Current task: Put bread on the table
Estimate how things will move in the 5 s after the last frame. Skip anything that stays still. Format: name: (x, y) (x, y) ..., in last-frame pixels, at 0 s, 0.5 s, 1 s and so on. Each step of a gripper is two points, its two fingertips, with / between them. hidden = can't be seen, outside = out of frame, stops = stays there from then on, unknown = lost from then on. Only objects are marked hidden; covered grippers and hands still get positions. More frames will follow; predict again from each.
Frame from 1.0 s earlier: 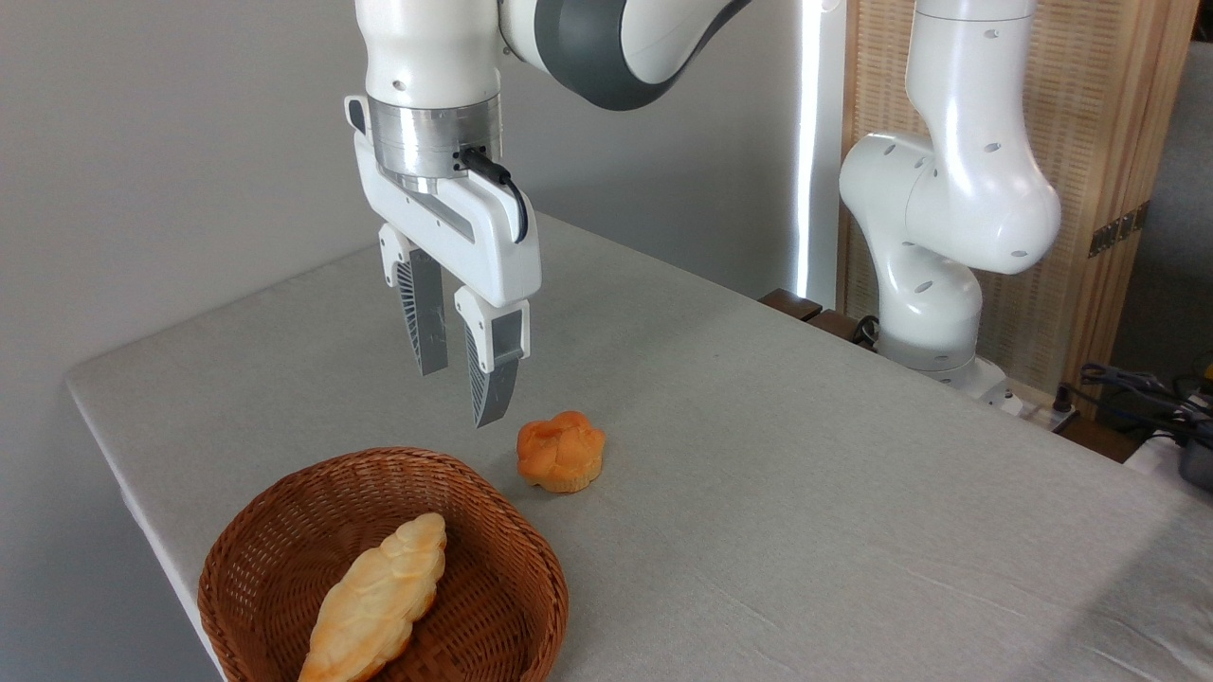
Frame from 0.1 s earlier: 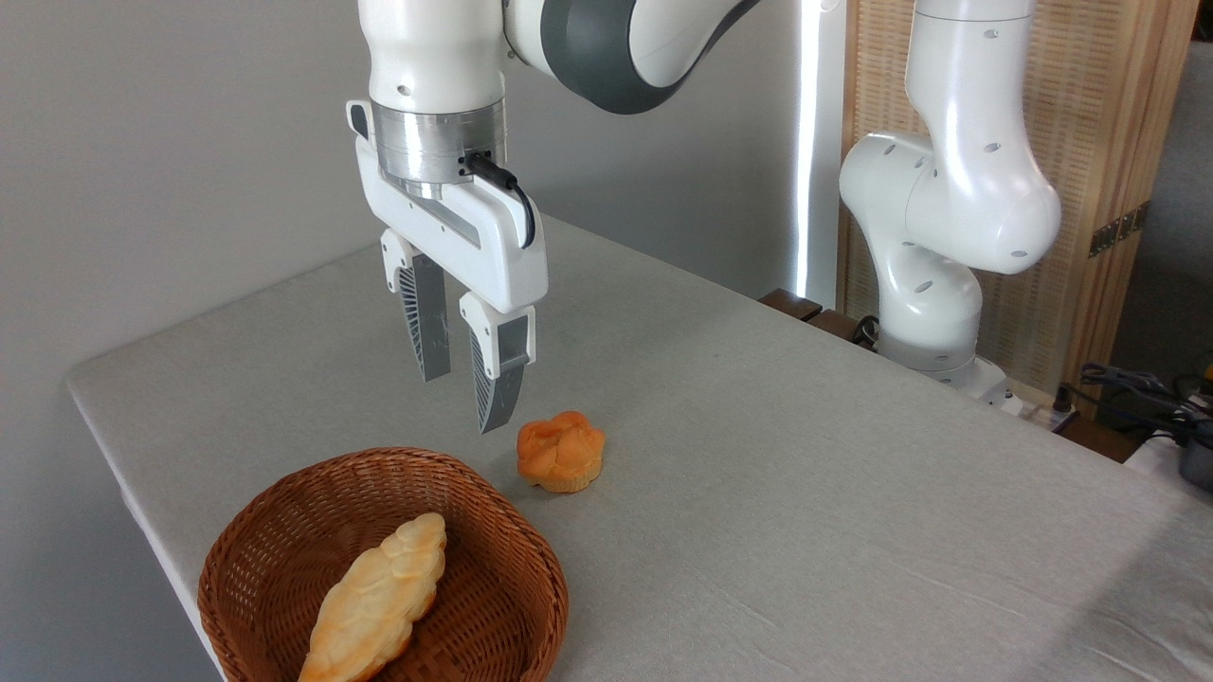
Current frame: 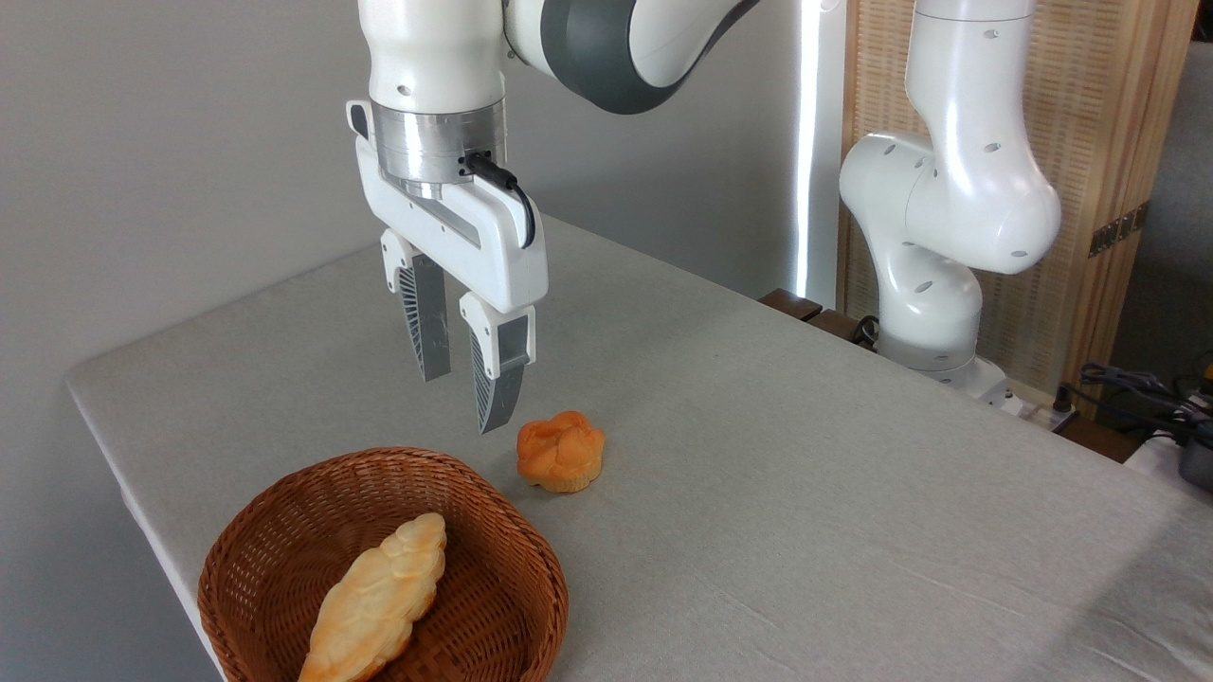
long braided bread: (375, 602) (375, 602) (375, 602) (375, 602) (375, 602) (374, 604) (370, 607) (348, 585) (391, 515) (471, 447) (566, 416)
robot gripper: (430, 381)/(485, 434) (417, 390)/(481, 441) (389, 445)/(461, 496) (326, 546)/(425, 580) (334, 589)/(426, 621) (337, 592)/(423, 629) (348, 590)/(406, 617) (331, 562)/(381, 587) (378, 488)/(420, 514) (457, 419)/(495, 448) (550, 389)/(588, 421)

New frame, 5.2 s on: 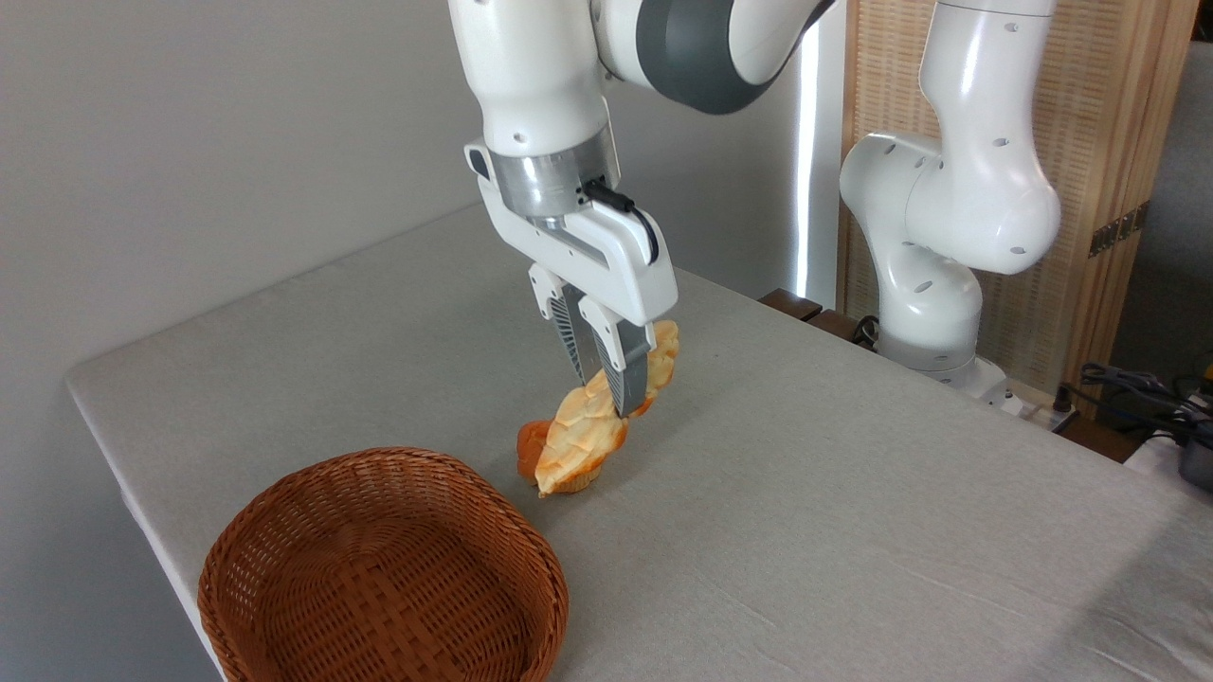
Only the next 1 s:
long braided bread: (605, 411) (616, 426) (629, 459)
robot gripper: (588, 385)/(625, 417) (597, 400)/(637, 436) (583, 406)/(635, 453)

